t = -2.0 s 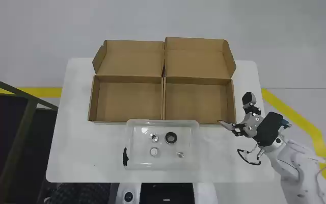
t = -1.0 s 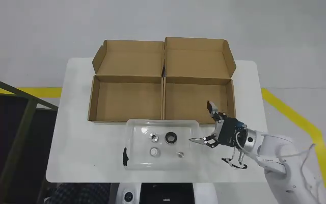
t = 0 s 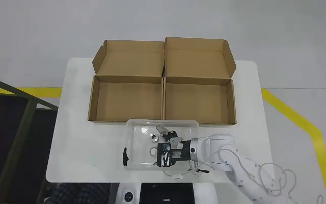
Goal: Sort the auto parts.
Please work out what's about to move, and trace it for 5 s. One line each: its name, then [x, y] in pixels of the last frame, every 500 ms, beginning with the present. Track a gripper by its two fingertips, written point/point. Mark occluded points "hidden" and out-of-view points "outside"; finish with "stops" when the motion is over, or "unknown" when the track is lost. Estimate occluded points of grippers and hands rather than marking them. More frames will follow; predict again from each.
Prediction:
white plastic bottle: [154, 152] [154, 152] [154, 152] [154, 152] [151, 149] [156, 131] [182, 113] [185, 106] [188, 99] [183, 95] [179, 92]
robot's right gripper: [155, 165]/[157, 127] [153, 165]/[154, 130] [153, 159]/[154, 136] [151, 154]/[151, 144] [148, 153]/[148, 142] [154, 136]/[156, 123] [179, 117]/[183, 105] [191, 111]/[194, 100] [185, 101]/[190, 91] [174, 92]/[180, 84] [174, 91]/[179, 84]

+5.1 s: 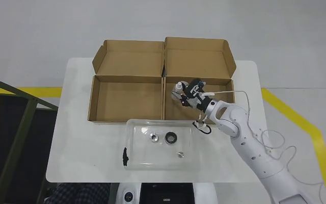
white plastic bottle: [178, 91] [176, 94] [175, 98] stops
robot's right gripper: [173, 91]/[179, 84] [170, 94]/[176, 87] [166, 104]/[182, 83] [164, 123]/[180, 89] [168, 150]/[180, 113] [177, 160]/[187, 124] [178, 164]/[185, 131] [177, 164]/[183, 134] [177, 161]/[181, 140] [177, 161]/[179, 145] [177, 156]/[178, 152]

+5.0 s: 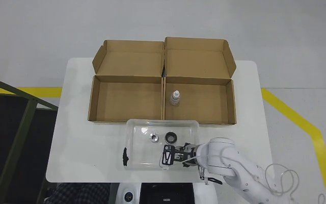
small silver-topped cylindrical part: hidden hidden [172, 148] [178, 132] [184, 115] [187, 108] [188, 107] [190, 106] [192, 104] hidden hidden
robot's right gripper: [177, 156]/[178, 152] [173, 155]/[174, 151] [169, 149]/[170, 144] [171, 129]/[173, 124] [181, 113]/[183, 107] [192, 107]/[195, 101] [190, 108]/[192, 102] [185, 106]/[188, 101] [187, 99]/[190, 96] [186, 102]/[188, 99] [186, 104]/[188, 101]

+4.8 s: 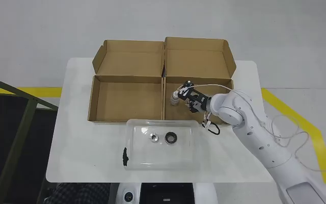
black cylindrical bushing: [171, 138] [171, 138] [171, 138] [171, 138] [171, 138] [171, 138] [171, 138] [171, 138] [170, 138] [167, 139] [164, 139]
robot's right gripper: [186, 103]/[188, 100] [183, 106]/[188, 99] [181, 106]/[189, 92] [171, 122]/[180, 101] [165, 144]/[170, 121] [168, 150]/[173, 126] [168, 149]/[172, 128] [167, 147]/[171, 128] [167, 145]/[169, 130] [163, 148]/[165, 132] [162, 148]/[163, 132]

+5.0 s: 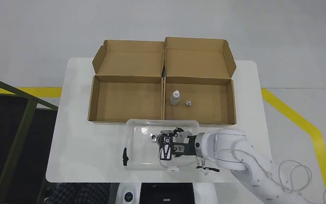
black cylindrical bushing: [164, 139] [162, 133] [160, 127] [157, 119] [154, 109] [152, 107] hidden hidden hidden [151, 108] [151, 108]
robot's right gripper: [162, 148]/[163, 132] [162, 142]/[164, 125] [157, 135]/[160, 117] [154, 128]/[158, 110] [149, 115]/[153, 99] [146, 110]/[151, 95] [147, 110]/[151, 97] [147, 112]/[151, 100] [147, 113]/[151, 100] [146, 113]/[151, 99] [139, 118]/[143, 101]

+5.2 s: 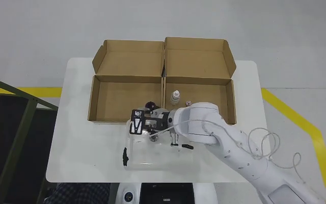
silver metal collar: [154, 138] hidden hidden hidden hidden hidden hidden [150, 131] [153, 126] [156, 122] [155, 116]
robot's right gripper: [139, 128]/[141, 109] [143, 143]/[144, 125] [149, 146]/[150, 127] [153, 146]/[154, 130] [152, 142]/[153, 132] [149, 144]/[150, 133] [147, 142]/[147, 131] [148, 136]/[149, 124] [150, 132]/[152, 119] [152, 128]/[155, 115] [150, 119]/[153, 107]

